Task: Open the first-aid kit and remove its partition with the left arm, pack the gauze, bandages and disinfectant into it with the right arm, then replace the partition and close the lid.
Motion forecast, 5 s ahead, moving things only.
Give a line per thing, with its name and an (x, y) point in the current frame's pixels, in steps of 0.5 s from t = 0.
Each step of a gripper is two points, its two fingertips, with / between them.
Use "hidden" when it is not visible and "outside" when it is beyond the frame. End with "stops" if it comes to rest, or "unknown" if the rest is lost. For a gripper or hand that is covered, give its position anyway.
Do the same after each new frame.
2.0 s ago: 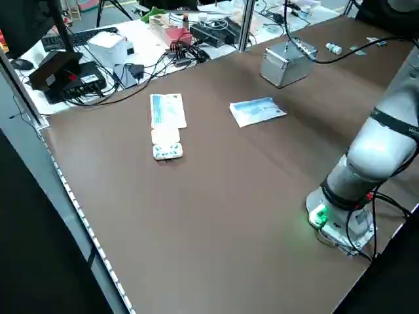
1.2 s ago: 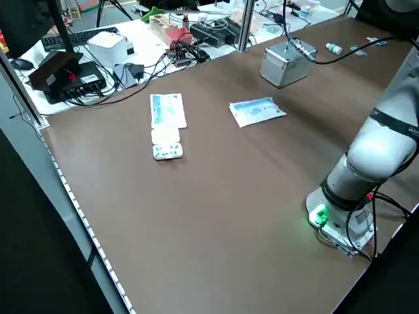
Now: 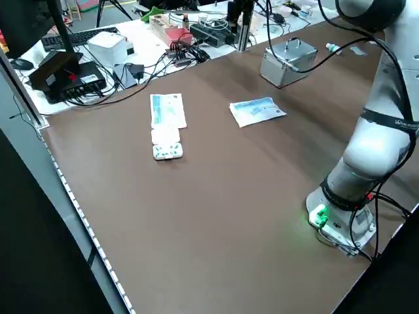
left gripper: (234, 32)/(246, 25) (251, 37)/(259, 30) (267, 42)/(273, 35) (279, 43)/(284, 37) (289, 43)/(296, 38) (300, 44)/(307, 40) (299, 45)/(306, 41) (297, 46)/(304, 41) (297, 45)/(302, 42) stops

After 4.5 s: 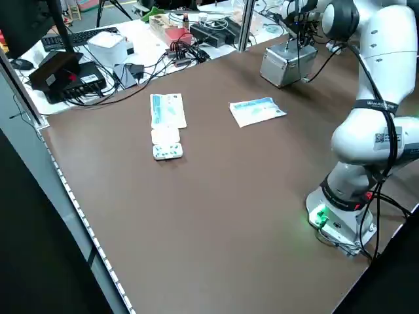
left gripper: (297, 45)/(300, 43) (297, 43)/(300, 42) (297, 42)/(300, 40) (299, 40)/(301, 39) (303, 39)/(305, 38) (307, 39)/(309, 37) (309, 39)/(311, 38) (311, 41)/(313, 40) (312, 42)/(314, 41) (314, 44)/(316, 42) (317, 46)/(319, 44)

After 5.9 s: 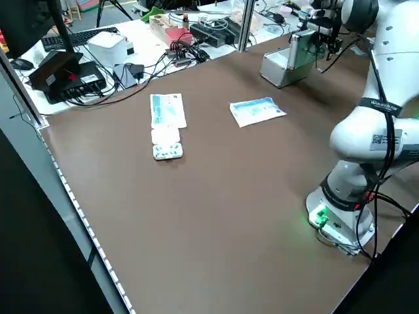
left gripper: (327, 59)/(335, 52) (331, 59)/(339, 52) (334, 51)/(345, 48) (336, 41)/(350, 43) (337, 32)/(352, 36) (333, 25)/(349, 26) (330, 18)/(346, 17) (320, 16)/(334, 17) (306, 17)/(318, 21) (291, 31)/(304, 25) (286, 44)/(298, 37)
right gripper: (290, 43)/(299, 44) (290, 43)/(299, 45) (290, 43)/(300, 45) (291, 44)/(301, 45) (291, 43)/(302, 44) (292, 40)/(305, 41) (294, 38)/(308, 38) (300, 28)/(313, 30) (306, 18)/(318, 21) outside outside

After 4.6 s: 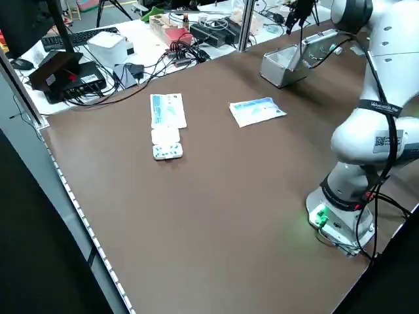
white plastic partition tray: (287, 60) (287, 60) (287, 60) (287, 60) (287, 60) (287, 60) (287, 60) (288, 59) (288, 58) (289, 57) (294, 43)
left gripper: (288, 34)/(301, 26) (285, 46)/(297, 39) (282, 57)/(292, 52) (283, 61)/(291, 57) (284, 64)/(290, 61) (285, 66)/(289, 63) (286, 66)/(288, 64) (286, 65)/(288, 64) (287, 64)/(289, 63) (288, 62)/(290, 61) (295, 48)/(297, 47)

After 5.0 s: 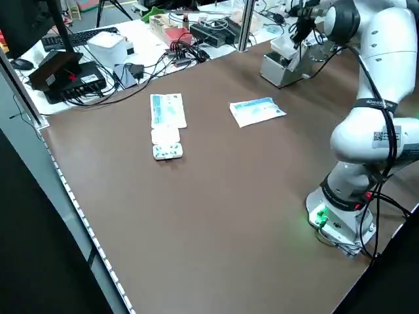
white plastic partition tray: (294, 43) (286, 34) (277, 25) (259, 23) (240, 32) (225, 48) (217, 61) (220, 70) (223, 78) (225, 84) (227, 86)
left gripper: (295, 48)/(297, 47) (286, 39)/(288, 38) (278, 30)/(280, 29) (260, 27)/(262, 26) (240, 36)/(242, 35) (224, 52)/(226, 51) (215, 65)/(218, 64) (218, 74)/(220, 73) (221, 83)/(223, 82) (223, 89)/(225, 87) (224, 89)/(228, 88)
right gripper: outside outside (306, 37)/(311, 38) (301, 40)/(305, 41) (296, 43)/(300, 44) stops

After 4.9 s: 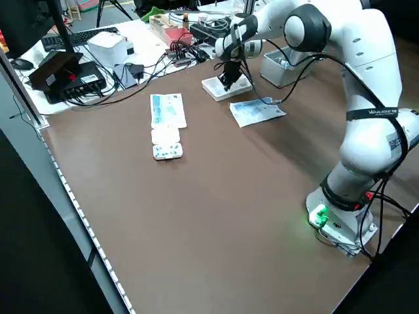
left gripper: (225, 90)/(228, 89) (221, 82)/(231, 79) (219, 73)/(236, 68) (228, 54)/(245, 49) (236, 35)/(255, 30) (242, 21)/(261, 17) (244, 12)/(263, 9) (239, 12)/(258, 8) (235, 10)/(254, 7) (233, 8)/(252, 4) (230, 5)/(249, 1)
right gripper: (293, 44)/(297, 46) (303, 40)/(306, 41) (313, 36)/(316, 37) (326, 35)/(329, 36) (339, 34)/(343, 36) (337, 33)/(340, 34) (318, 30)/(321, 32) (299, 41)/(302, 42) (292, 45)/(294, 46) stops

